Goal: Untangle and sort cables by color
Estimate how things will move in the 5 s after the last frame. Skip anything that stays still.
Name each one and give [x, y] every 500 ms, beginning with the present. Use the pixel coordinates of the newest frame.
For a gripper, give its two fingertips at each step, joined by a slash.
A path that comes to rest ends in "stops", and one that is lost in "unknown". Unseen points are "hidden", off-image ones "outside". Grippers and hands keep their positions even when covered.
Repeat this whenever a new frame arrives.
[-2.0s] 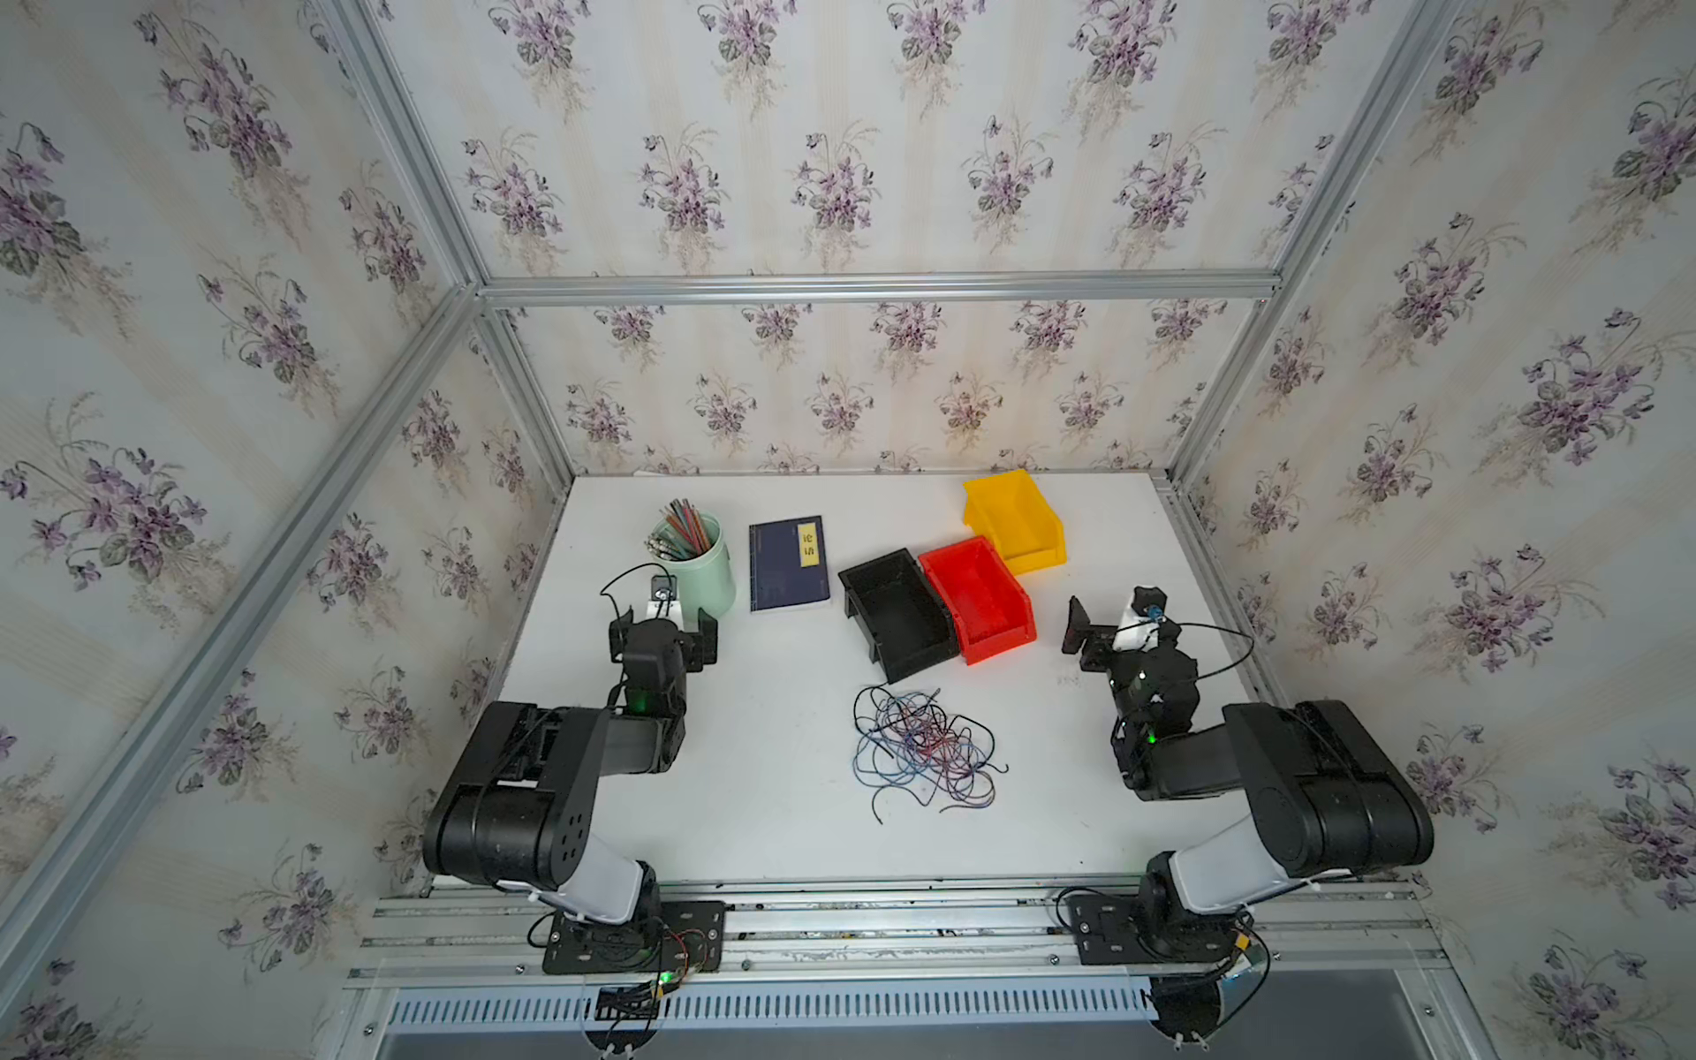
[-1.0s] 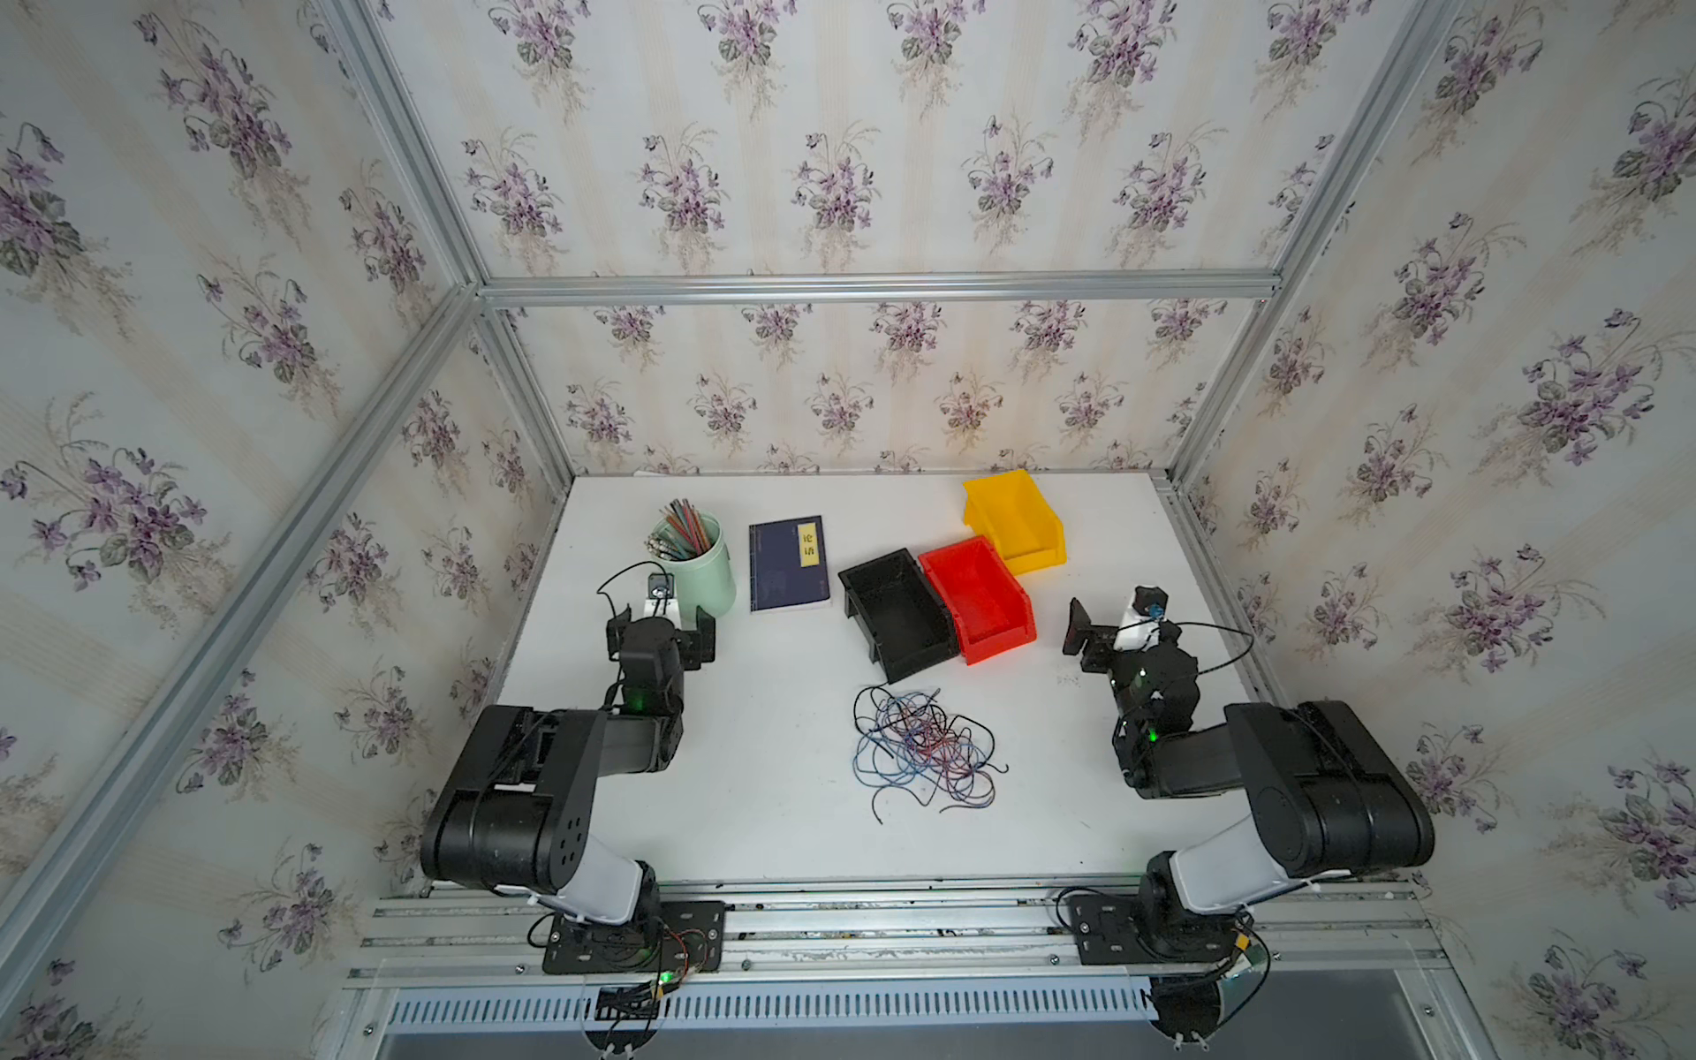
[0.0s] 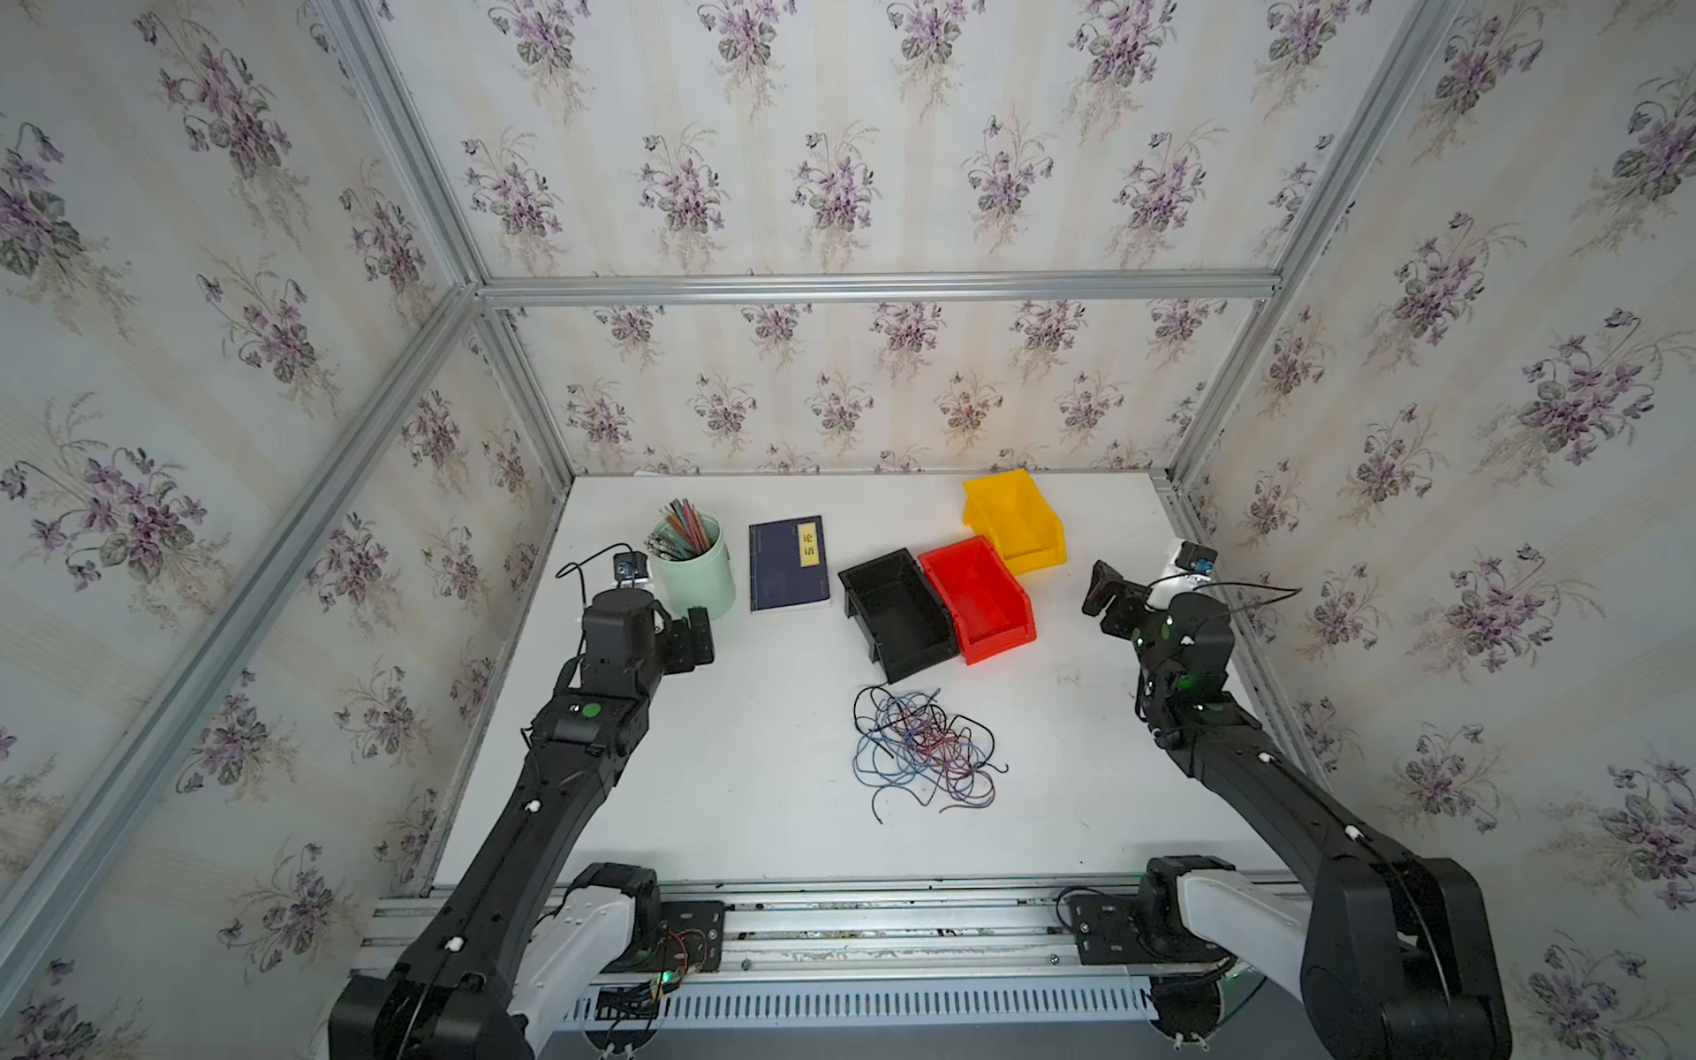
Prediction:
short black cable: [898, 702] [898, 702] [898, 702] [898, 702] [898, 702] [898, 702] [898, 702] [907, 697] [928, 684] [947, 563] [966, 507]
robot's left gripper: [629, 621]/[701, 613] [689, 629]/[757, 630] [771, 668]/[830, 695] [803, 691]/[858, 726] [808, 686]/[864, 716] [807, 682]/[864, 710] [804, 684]/[861, 713] [802, 682]/[859, 712] [826, 650]/[879, 688] [840, 615]/[893, 657] [835, 604]/[891, 641]
robot's right gripper: [1099, 565]/[1162, 584] [1068, 557]/[1122, 578] [1049, 590]/[1096, 612] [992, 666]/[1031, 682] [929, 695]/[964, 697] [915, 716]/[942, 713] [921, 719]/[938, 717] [932, 702]/[934, 702] [957, 629]/[960, 629] [995, 551]/[996, 551] [1010, 502]/[1012, 502]

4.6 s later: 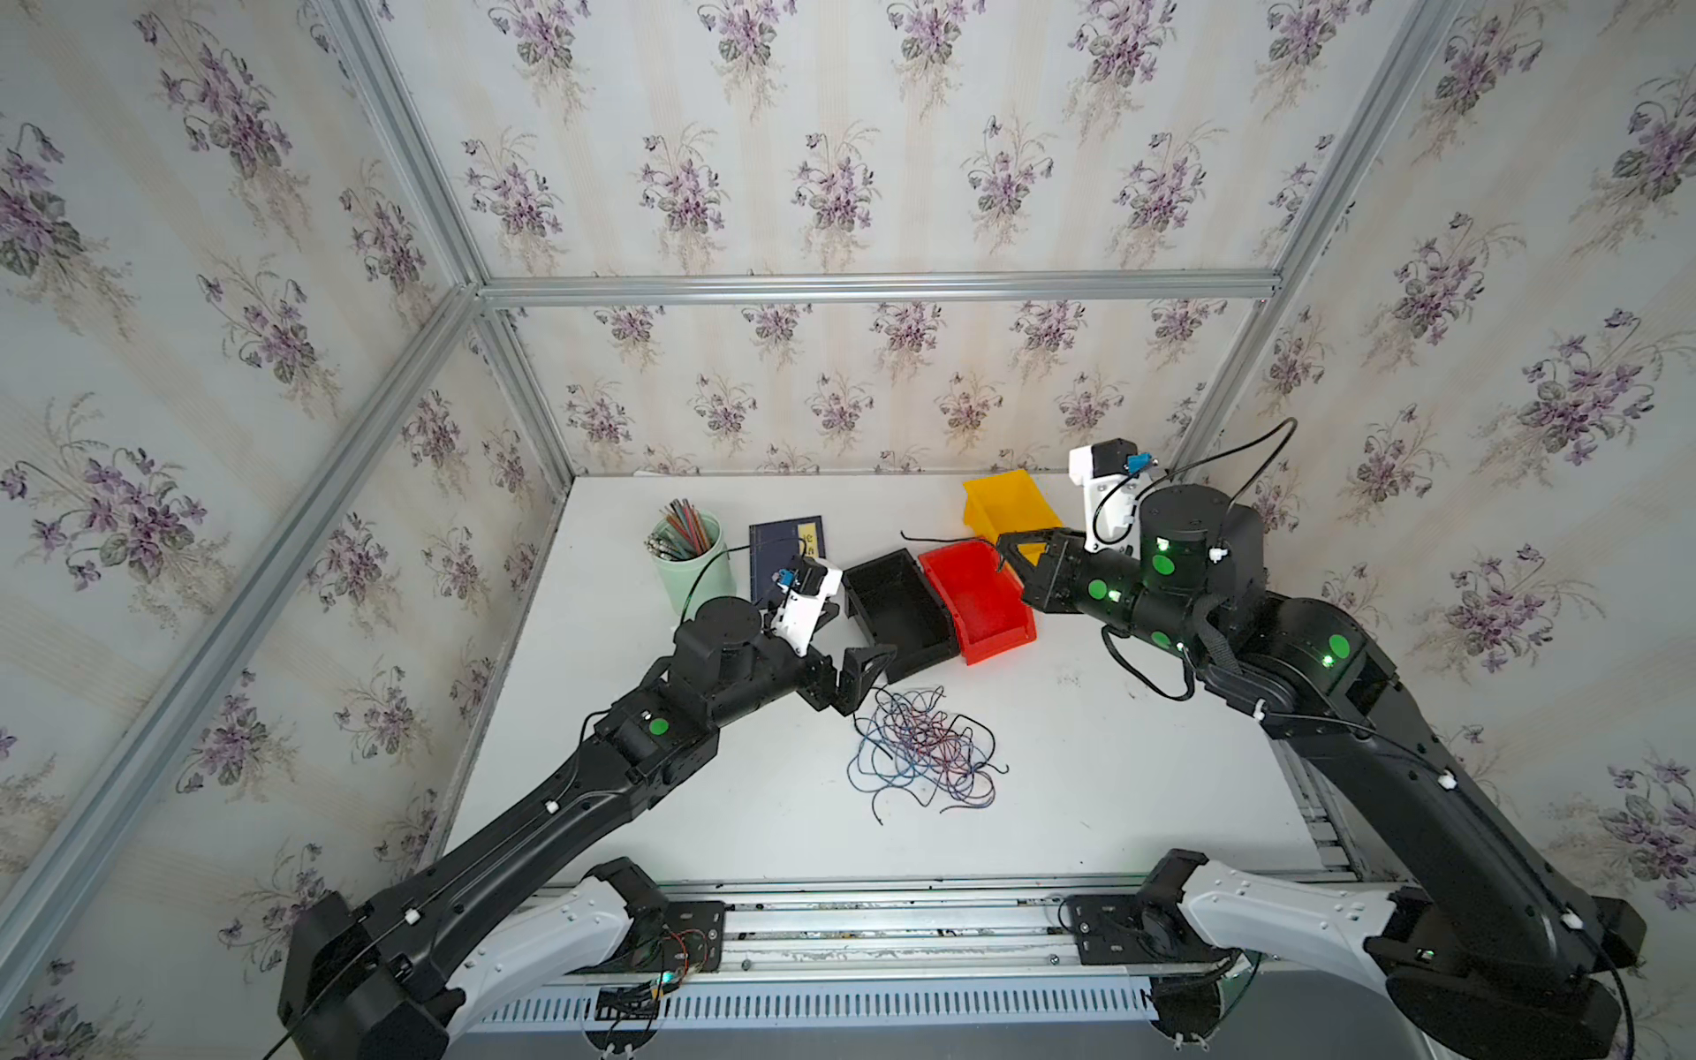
short black cable: [951, 541] [970, 498] [1007, 493] [1012, 494] [1010, 504] [1010, 525] stops
robot's left gripper: [840, 611]/[894, 651] [831, 607]/[888, 643] [828, 602]/[887, 637] [841, 587]/[900, 623] [847, 577]/[905, 610] [847, 575]/[905, 608] [842, 578]/[901, 610] [831, 590]/[890, 622] [822, 606]/[881, 636] [820, 646]/[876, 675] [843, 687]/[895, 720]
robot's right gripper: [1001, 540]/[1003, 540] [1013, 492]/[1015, 492] [1048, 481]/[1049, 483] [1043, 482]/[1044, 484] [1032, 491]/[1033, 492] [1018, 494]/[1025, 504] [1016, 480]/[1030, 495] [1012, 490]/[1028, 504] [999, 526]/[1019, 537] [974, 633]/[996, 641] [988, 717]/[1004, 723]

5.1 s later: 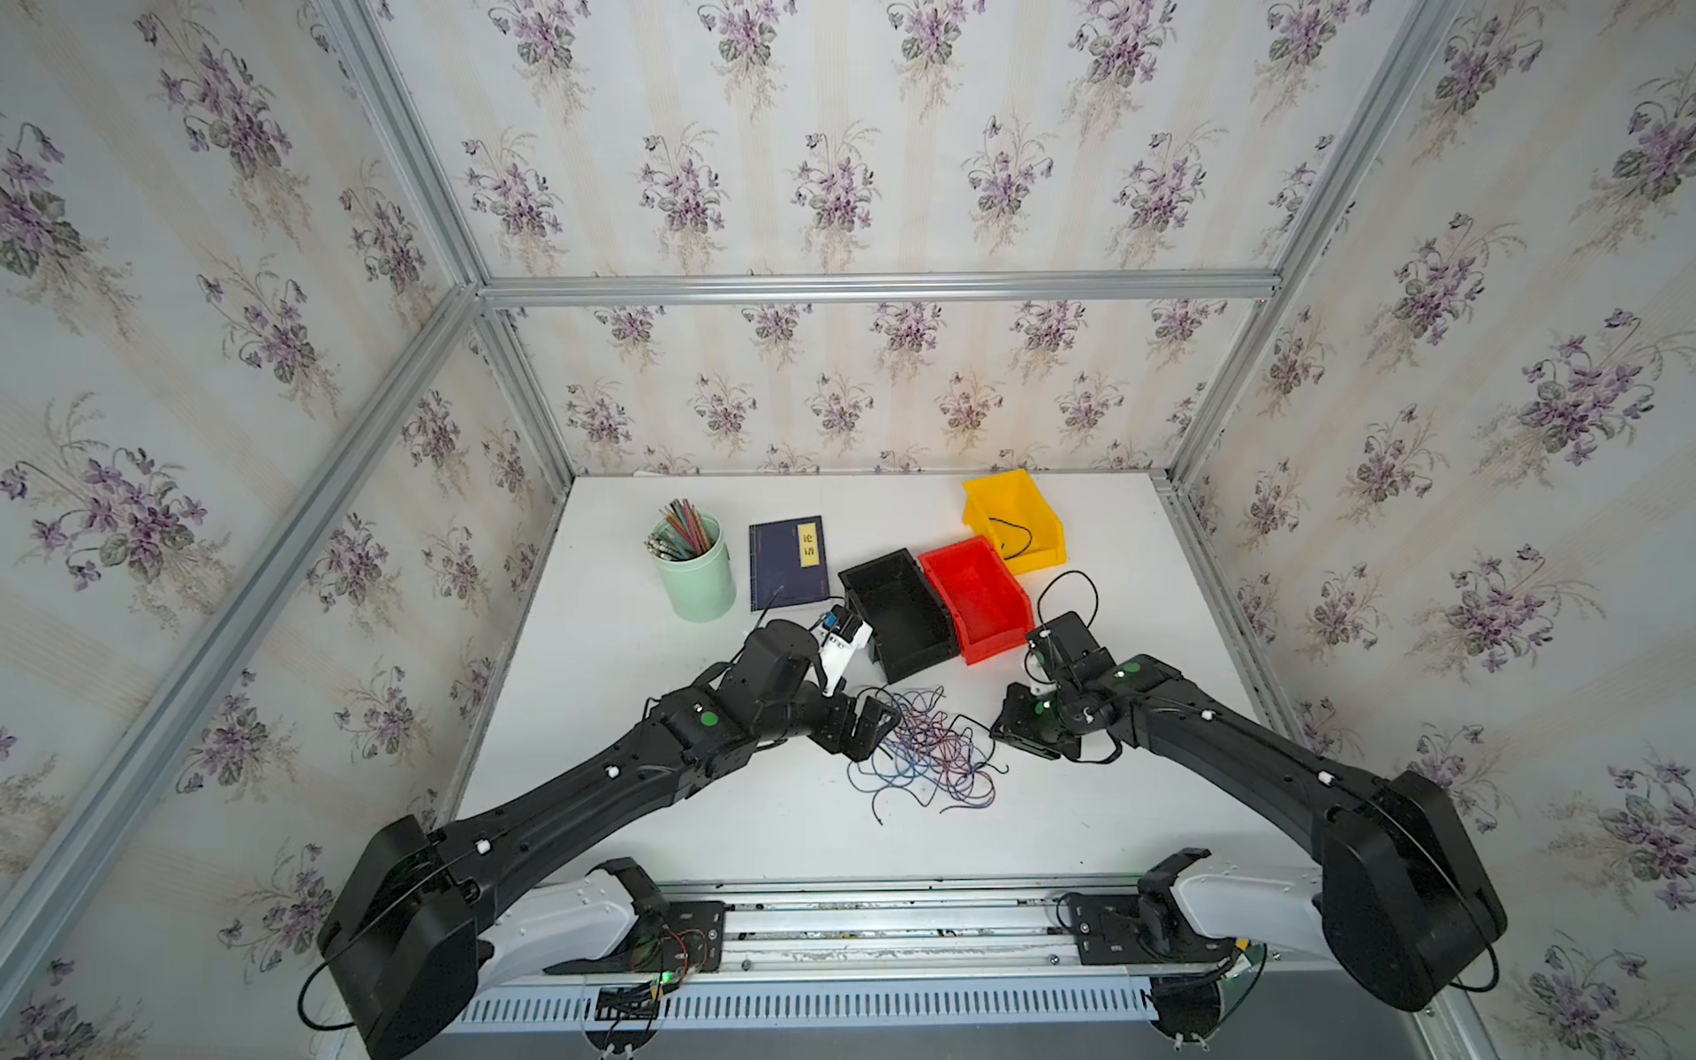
long black cable: [965, 747] [965, 747] [965, 745] [967, 724] [988, 677] [987, 659] [986, 655] [986, 632] [1004, 568] [1020, 516] [1019, 487]
tangle of red and blue cables: [925, 750] [925, 750] [925, 750] [925, 750] [946, 734] [956, 724] [959, 721] [957, 714] [950, 720] stops
robot's left gripper: [846, 685]/[899, 719] [853, 674]/[906, 709] [856, 669]/[909, 704] [855, 667]/[908, 702] [880, 632]/[930, 672] [928, 610]/[968, 662] [966, 598]/[996, 636] [975, 613]/[996, 638] [965, 630]/[980, 648] [943, 658]/[959, 676] [907, 627]/[940, 668]
robot's right gripper: [992, 734]/[1008, 740] [986, 745]/[1001, 750] [981, 748]/[993, 752] [997, 716]/[999, 716] [1027, 638]/[1028, 638] [1012, 614]/[1014, 615] [1006, 619]/[1007, 619] [1007, 592]/[1009, 593] [1025, 540]/[1027, 540] [1053, 496]/[1055, 496] [1050, 475]/[1051, 475]

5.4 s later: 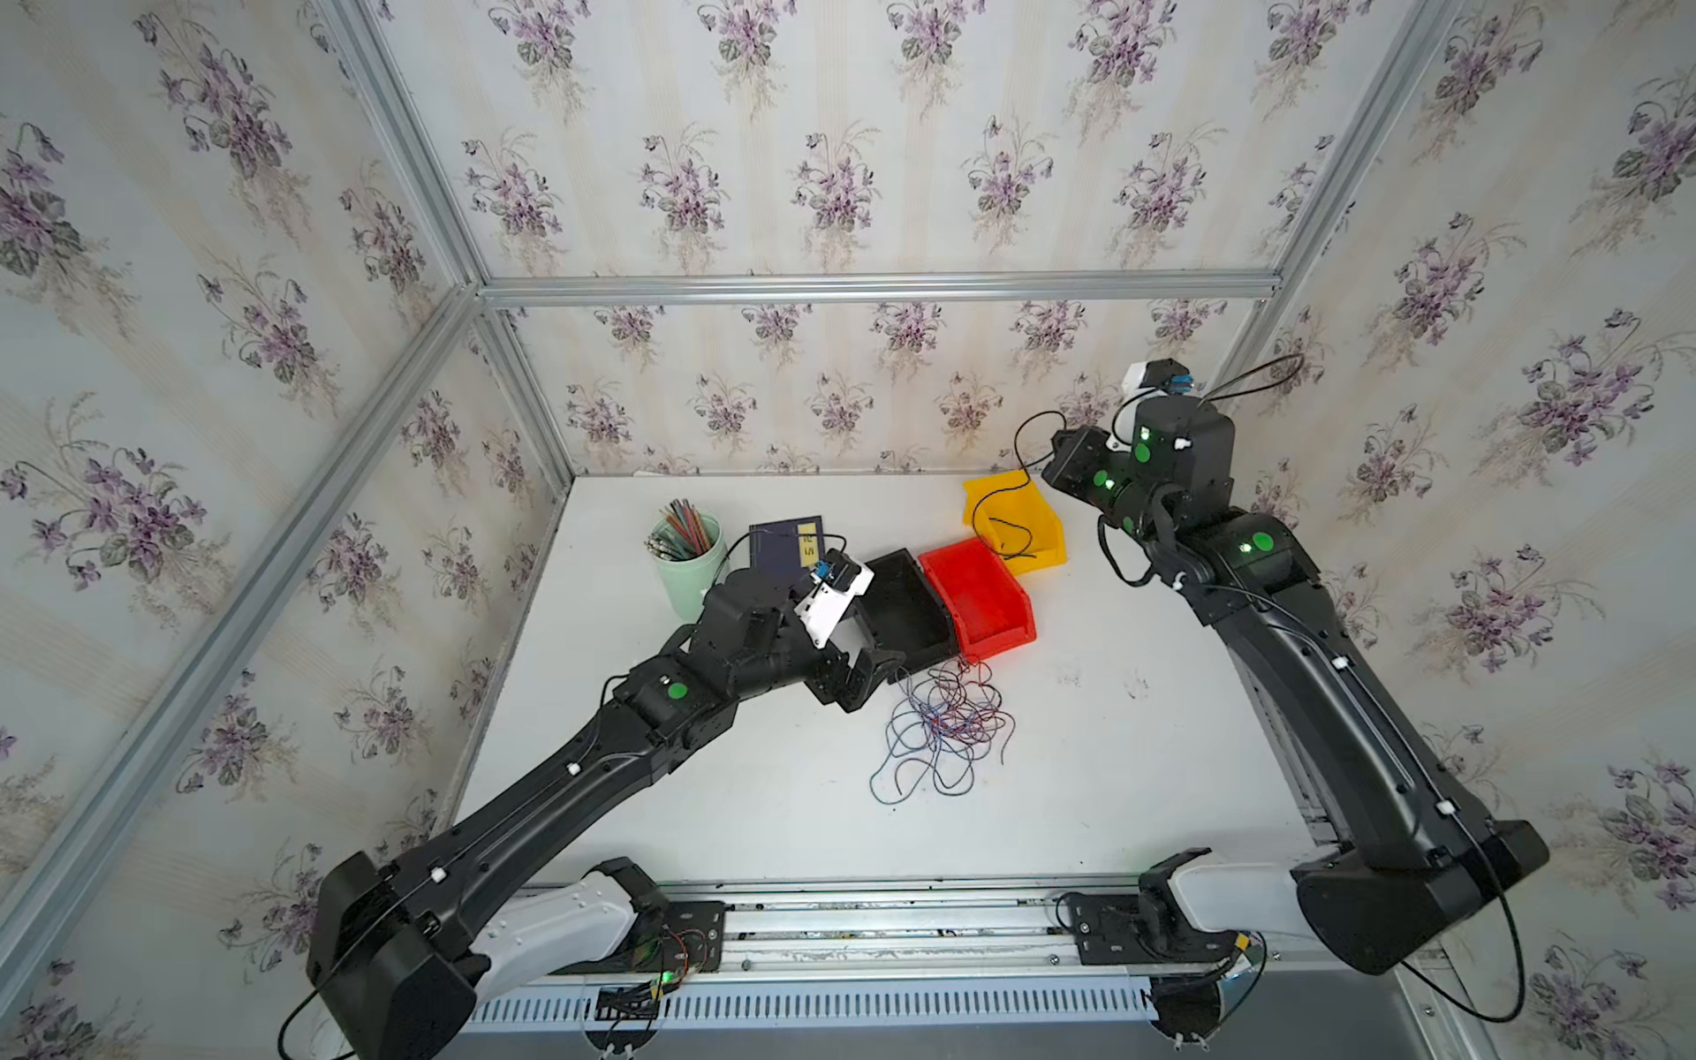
long black cable: [1015, 469] [1022, 471] [1030, 473] [1033, 475] [1022, 493] [1016, 515] stops
robot's left gripper: [854, 611]/[901, 657] [801, 603]/[858, 640] [800, 597]/[857, 630] [804, 583]/[863, 615] stops
robot's right gripper: [1056, 436]/[1057, 437] [1070, 424]/[1072, 425] [1073, 431]/[1074, 432] [1076, 443]/[1077, 444] [1055, 473]/[1056, 474] [1022, 505]/[1023, 506] [1009, 518]/[1016, 522] [1010, 505]/[1028, 517] [995, 493]/[1020, 511] [1009, 492]/[1036, 514] [1009, 503]/[1022, 534]

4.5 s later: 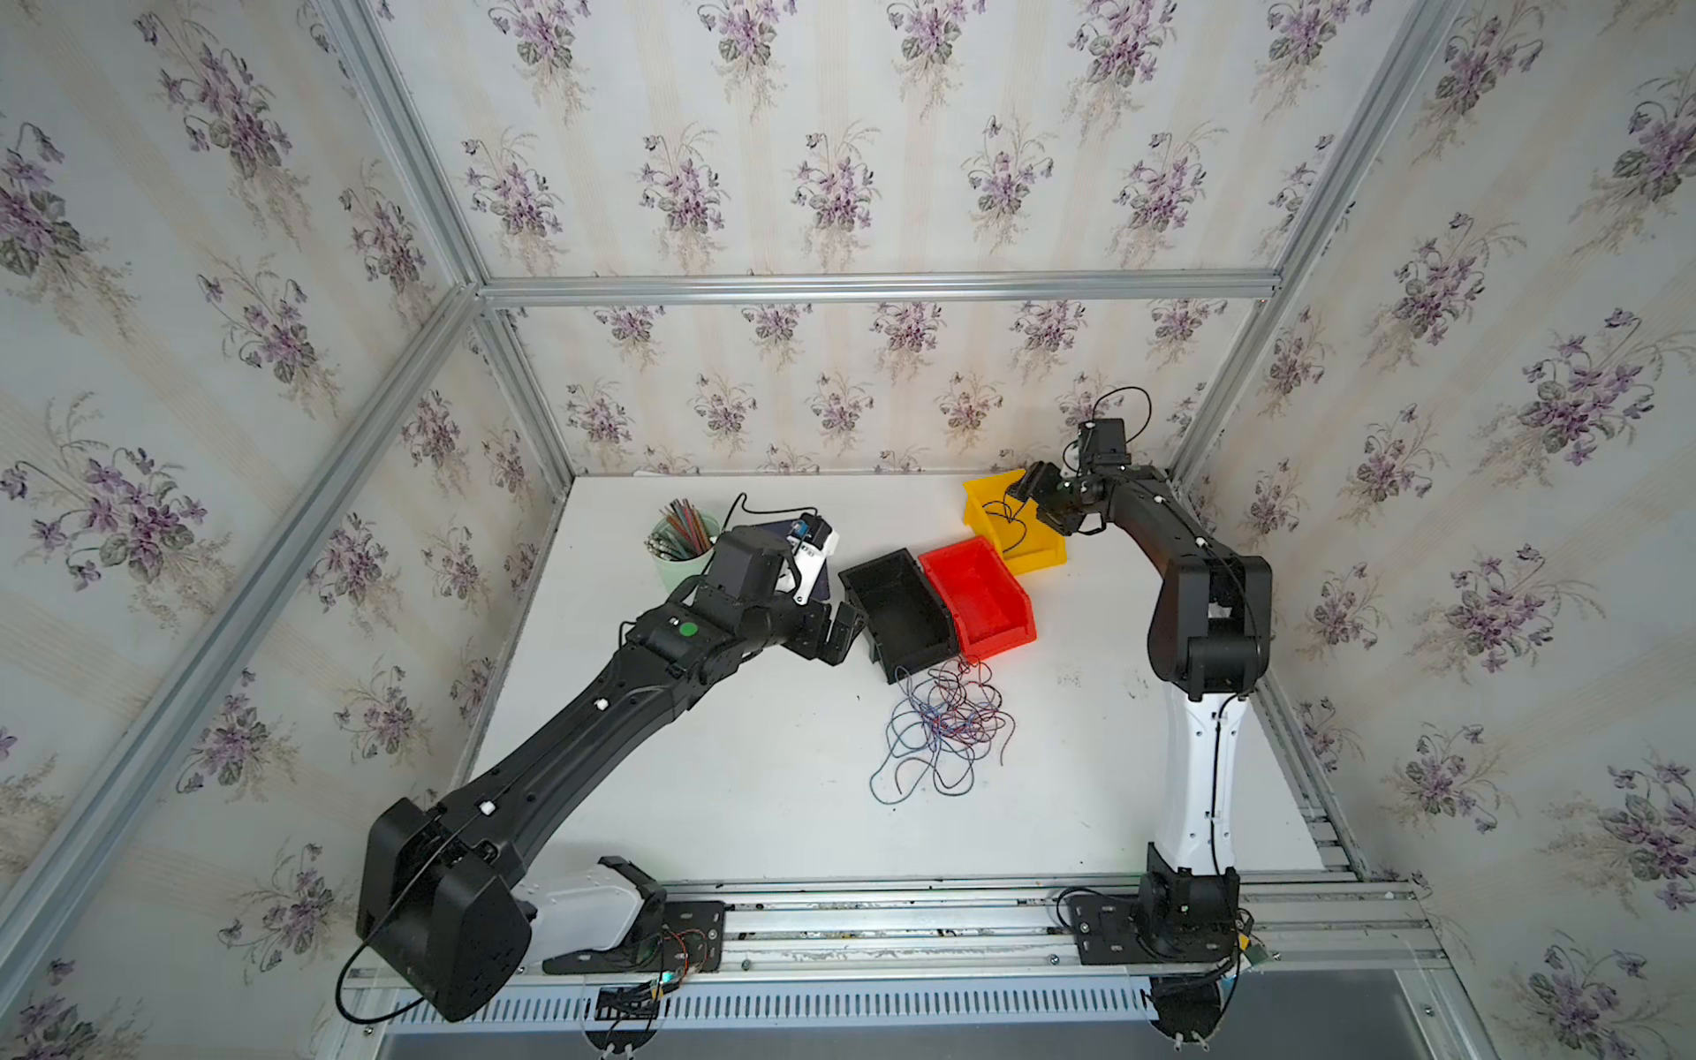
robot's right gripper: [1009, 492]/[1036, 514] [1009, 502]/[1023, 534] [1026, 479]/[1046, 510] [1018, 493]/[1021, 498] [997, 486]/[998, 487] [997, 499]/[1005, 503] [999, 486]/[1026, 498] [1000, 514]/[1030, 525] [990, 485]/[1025, 490] [969, 479]/[1014, 472] [997, 461]/[1045, 461]

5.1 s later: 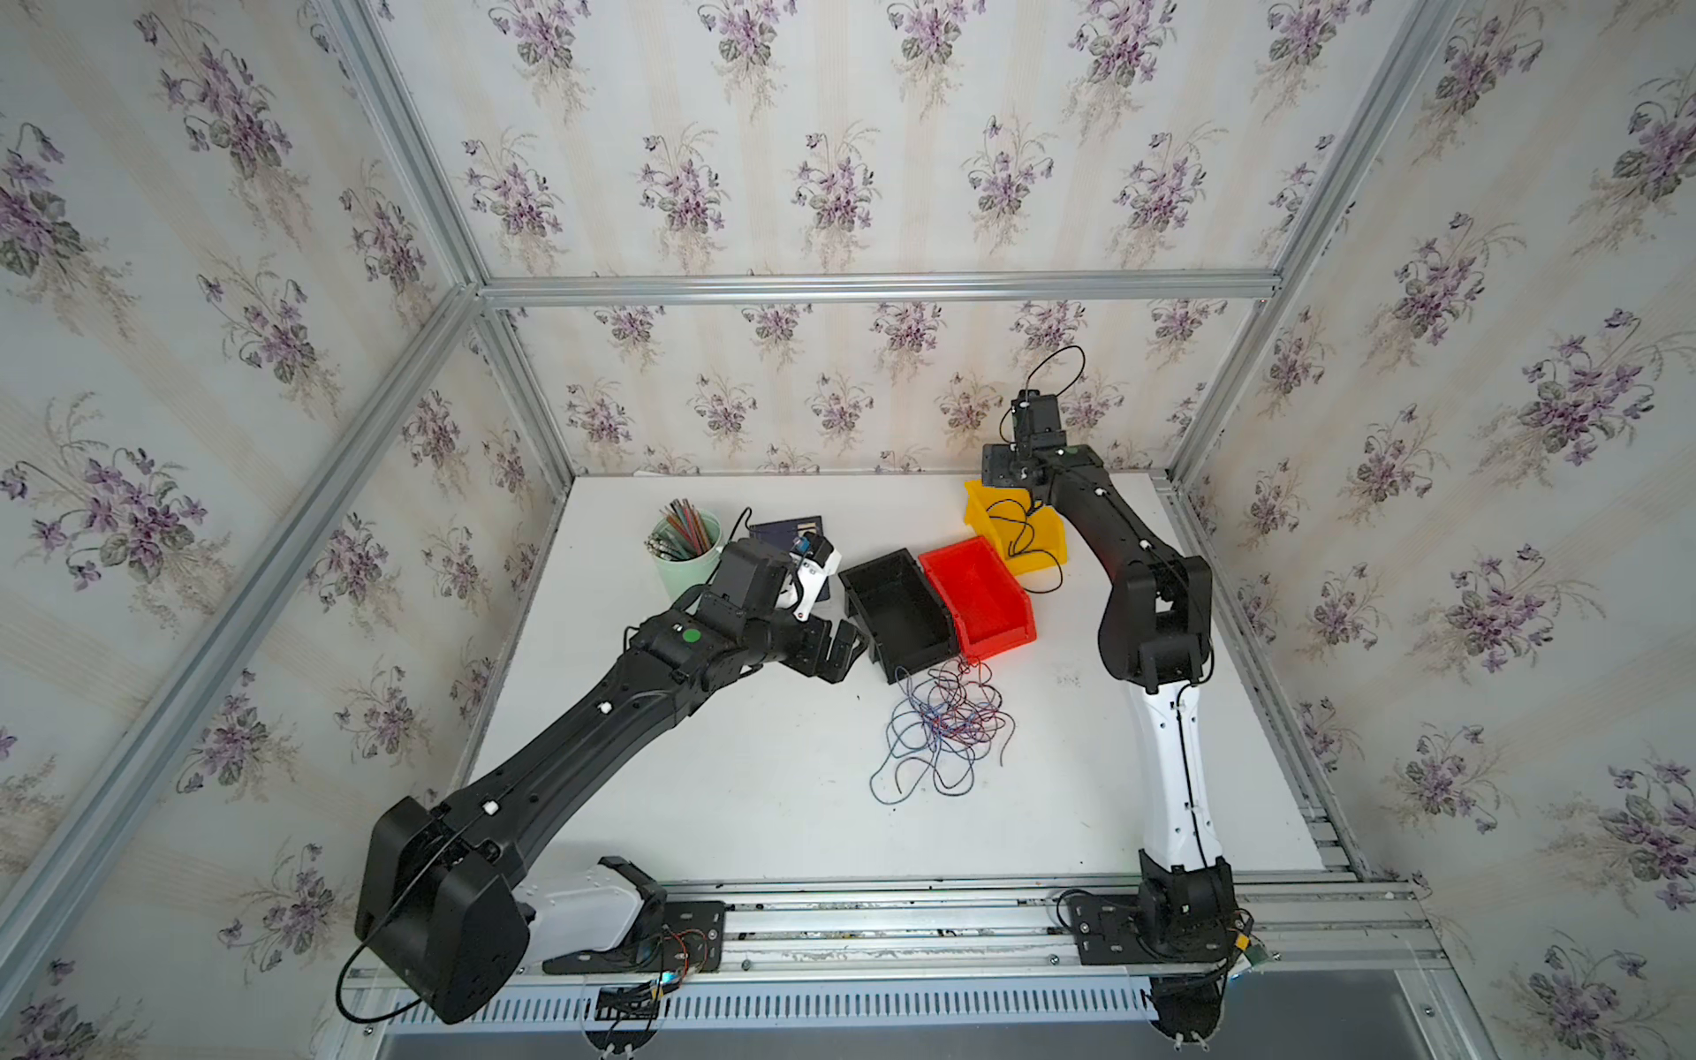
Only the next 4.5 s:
long black cable: [1026, 546] [1026, 546] [1026, 546] [1026, 546] [1024, 538] [1023, 530] [1021, 526] [1019, 522] [1018, 518] [1016, 507]
robot's right gripper: [994, 462]/[1042, 464] [1059, 553]/[1093, 575] [1042, 583]/[1062, 607] [1054, 580]/[1055, 582] [1038, 507]/[1039, 508] [1008, 516]/[1010, 517] [1005, 514]/[1020, 520] [1007, 508]/[1033, 519] [997, 470]/[1037, 482] [1016, 485]/[1058, 491]

